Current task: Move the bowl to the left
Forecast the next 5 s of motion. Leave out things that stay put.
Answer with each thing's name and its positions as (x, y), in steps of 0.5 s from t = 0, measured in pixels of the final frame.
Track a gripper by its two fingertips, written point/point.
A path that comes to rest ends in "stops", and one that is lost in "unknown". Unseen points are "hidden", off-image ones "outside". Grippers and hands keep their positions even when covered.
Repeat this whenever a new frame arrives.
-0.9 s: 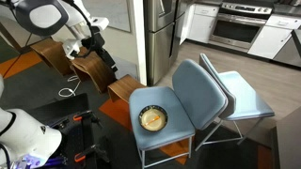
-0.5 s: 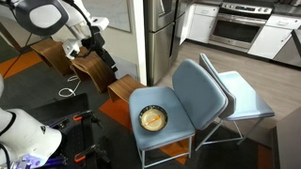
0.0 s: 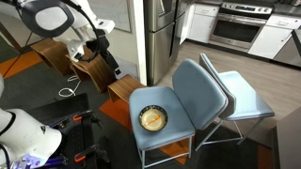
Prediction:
gripper: (120, 73)/(112, 65) (136, 91)/(130, 80) (143, 108)/(139, 95) (146, 119)/(143, 106) (146, 118)/(143, 105) (145, 131)/(144, 116) (148, 134)/(150, 120) (152, 131)/(153, 123) (153, 127)/(153, 125) (151, 120)/(151, 118) (145, 110)/(145, 108)

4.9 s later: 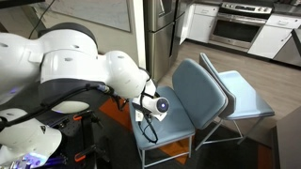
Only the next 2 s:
gripper: (146, 111)/(146, 110) (145, 114)/(145, 109) (147, 118)/(146, 107) (145, 118)/(144, 107) (136, 113)/(133, 102)

